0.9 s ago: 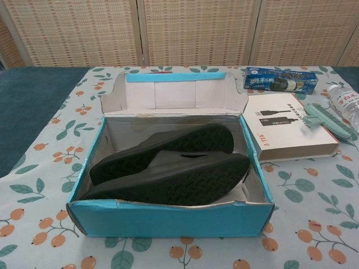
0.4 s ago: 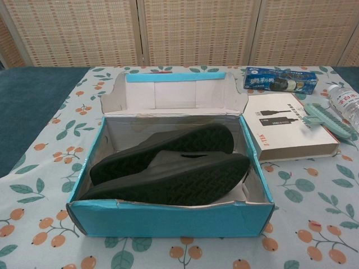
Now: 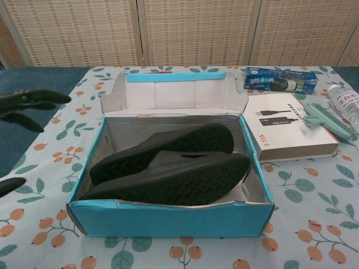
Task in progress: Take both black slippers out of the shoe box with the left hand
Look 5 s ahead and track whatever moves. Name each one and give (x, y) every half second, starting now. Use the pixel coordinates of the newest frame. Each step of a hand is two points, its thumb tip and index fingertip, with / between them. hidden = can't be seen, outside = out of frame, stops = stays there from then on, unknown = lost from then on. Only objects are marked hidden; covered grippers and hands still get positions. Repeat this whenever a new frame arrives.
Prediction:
black slipper: (165, 152) (165, 152) (165, 152) (164, 151) (162, 149) (166, 135) (144, 99) (33, 39) (20, 100) (22, 131) (25, 137)
left robot hand: (25, 180)/(70, 100) (136, 139)/(159, 87) (159, 153)/(177, 110) (151, 160)/(165, 123) (138, 162)/(148, 134) (141, 143)/(150, 115) (118, 105)/(126, 75) outside outside (24, 134)/(33, 84) (60, 136)/(77, 76)

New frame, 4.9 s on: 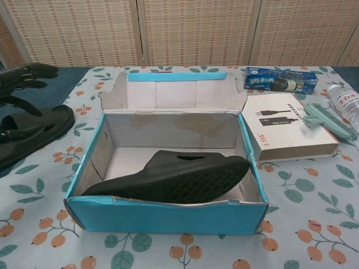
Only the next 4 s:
black slipper: (171, 180) (171, 180) (171, 180) (160, 188) (165, 160) (119, 94) (47, 103) (2, 120) hidden
blue shoe box: (169, 157) (169, 157) (169, 157) (167, 166) (170, 170) (149, 178) (143, 180) stops
left robot hand: (44, 128)/(58, 69) (127, 168)/(153, 103) (163, 190)/(182, 129) (150, 199)/(167, 155) (153, 180)/(175, 129) (103, 111)/(124, 58) outside outside outside

